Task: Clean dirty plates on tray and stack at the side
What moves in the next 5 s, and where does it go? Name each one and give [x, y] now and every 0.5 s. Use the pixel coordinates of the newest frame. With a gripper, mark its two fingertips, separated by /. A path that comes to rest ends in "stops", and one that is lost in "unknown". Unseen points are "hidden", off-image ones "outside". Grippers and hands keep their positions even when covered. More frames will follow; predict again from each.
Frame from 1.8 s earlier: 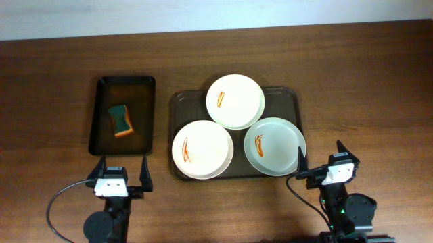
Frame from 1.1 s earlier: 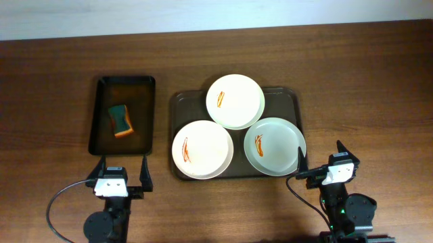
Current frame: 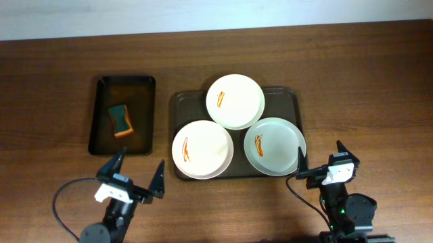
green and orange sponge: [121, 121] [121, 121] [121, 121] [121, 121] [120, 120] [120, 119] [119, 119] [119, 119] [118, 118] [117, 118] [114, 97]
robot's left gripper: [121, 150]/[158, 160] [101, 129]/[142, 135] [105, 110]/[138, 107] [104, 130]/[129, 122] [119, 128]/[119, 128] [113, 119]/[121, 116] [106, 114]/[124, 108] [103, 120]/[130, 111] [106, 124]/[120, 120] [104, 119]/[120, 115] [115, 114]/[116, 114]

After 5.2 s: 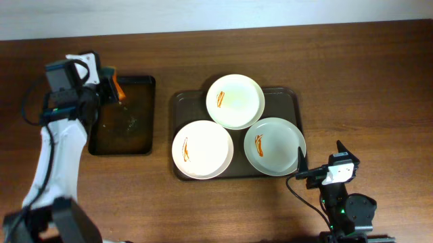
green and orange sponge: [113, 84] [114, 89] [115, 94] [114, 95] [112, 94] [110, 92] [109, 93] [109, 93] [110, 95] [111, 100] [105, 85]
robot's left gripper: [107, 82]/[107, 82] [111, 89]/[111, 89] [117, 100]/[117, 100] [119, 93]/[119, 93] [107, 93]/[107, 93] [107, 93]/[107, 93] [107, 93]/[107, 93] [106, 93]/[106, 93] [106, 94]/[106, 94] [107, 103]/[107, 103] [103, 85]/[103, 85]

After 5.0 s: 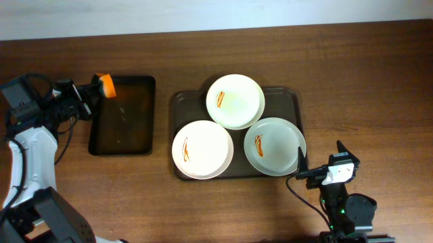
green and orange sponge: [105, 85] [118, 81] [132, 108] [123, 92] [112, 58] [112, 55] hidden hidden [210, 153] stops
robot's left gripper: [103, 85]/[103, 85] [113, 80]/[113, 80] [109, 63]/[109, 63] [113, 85]/[113, 85] [123, 98]/[123, 98] [120, 82]/[120, 82] [119, 102]/[119, 102] [179, 112]/[179, 112] [204, 151]/[216, 151] [149, 122]/[184, 117] [137, 126]/[171, 119]
robot's right gripper: [301, 148]/[336, 142] [301, 148]/[336, 142] [301, 148]/[336, 142] [301, 148]/[336, 142] [301, 148]/[336, 142] [301, 148]/[336, 142] [301, 148]/[336, 142] [301, 148]/[336, 142] [301, 148]/[336, 142] [300, 146]/[336, 140] [283, 151]/[311, 137]

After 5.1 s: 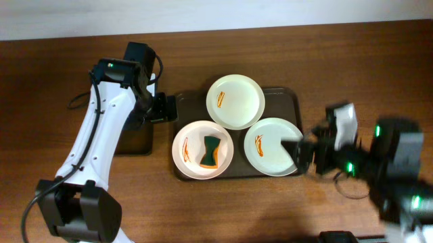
green and orange sponge: [210, 152] [210, 153] [210, 154] [207, 153] [195, 150] [198, 149] [196, 154] [198, 155] [184, 149] [134, 127] [120, 122]
pale pink plate: [202, 149] [202, 149] [202, 149] [202, 149] [202, 149] [202, 150] [203, 151] [204, 151] [204, 146] [205, 134] [196, 116]
robot's left gripper: [137, 126]/[171, 119] [181, 142]/[202, 141] [200, 150]/[216, 151] [206, 153]/[206, 153] [193, 147]/[193, 147] [198, 146]/[198, 146] [190, 152]/[190, 152] [194, 135]/[194, 135] [175, 161]/[175, 161] [135, 113]/[135, 113] [111, 117]/[111, 117]
robot's right gripper: [284, 140]/[311, 129] [240, 123]/[252, 121] [241, 123]/[254, 122] [234, 133]/[247, 131] [226, 144]/[238, 139] [228, 142]/[228, 141] [229, 141]/[229, 141] [230, 141]/[230, 141] [229, 141]/[229, 141] [234, 120]/[234, 120] [208, 108]/[208, 108]

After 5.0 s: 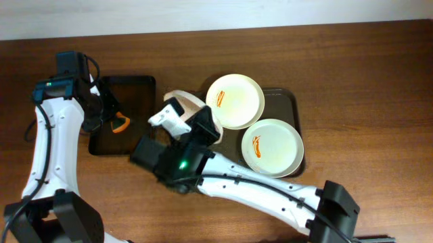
green and orange sponge: [120, 122] [120, 122] [120, 122] [120, 122] [123, 122] [162, 124] [195, 136] [195, 135] [170, 122] [183, 138] [142, 121]
pale pink plate: [193, 117] [241, 101] [277, 98] [307, 101] [334, 103] stops
cream plate: [235, 101] [235, 101] [235, 101] [235, 101] [233, 103] [212, 127] [204, 135] [203, 135] [201, 136] [201, 137] [203, 133]
robot's left gripper: [111, 117]/[111, 117] [112, 117]/[112, 117] [112, 117]/[112, 117] [112, 117]/[112, 117] [112, 116]/[112, 116] [159, 116]/[159, 116] [193, 131]/[193, 131] [195, 136]/[195, 136] [160, 118]/[160, 118] [186, 137]/[186, 137] [141, 115]/[141, 115]
robot's right gripper: [208, 108]/[208, 108] [244, 105]/[245, 105] [357, 105]/[357, 105] [288, 93]/[301, 98] [256, 102]/[260, 102] [231, 129]/[231, 129] stops

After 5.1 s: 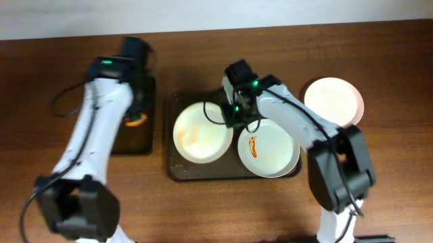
green and orange sponge: [135, 118] [126, 121] [127, 121] [127, 121] [127, 121] [127, 121] [127, 120] [132, 119] [145, 117] [175, 126] [209, 138]
cream plate: [203, 132] [201, 99] [226, 90] [296, 90] [328, 100] [335, 102] stops
pale blue-green plate: [269, 148] [269, 148] [269, 148] [269, 148] [269, 148] [269, 148] [258, 143] [239, 135] [234, 135] [221, 136] [208, 136]
robot's left gripper: [129, 111]/[129, 111] [120, 116]/[120, 116] [121, 116]/[121, 116] [121, 116]/[121, 116] [121, 115]/[121, 115] [121, 116]/[121, 116] [121, 116]/[121, 116] [121, 115]/[121, 115] [123, 113]/[123, 113] [185, 121]/[185, 121] [206, 132]/[206, 132]
robot's right gripper: [228, 119]/[228, 119] [221, 85]/[222, 85] [236, 86]/[237, 86] [341, 96]/[341, 96] [351, 98]/[370, 112] [280, 139]/[298, 142] [279, 165]/[295, 168] [259, 132]/[275, 132] [260, 134]/[264, 134] [241, 133]/[241, 133] [235, 135]/[235, 135]

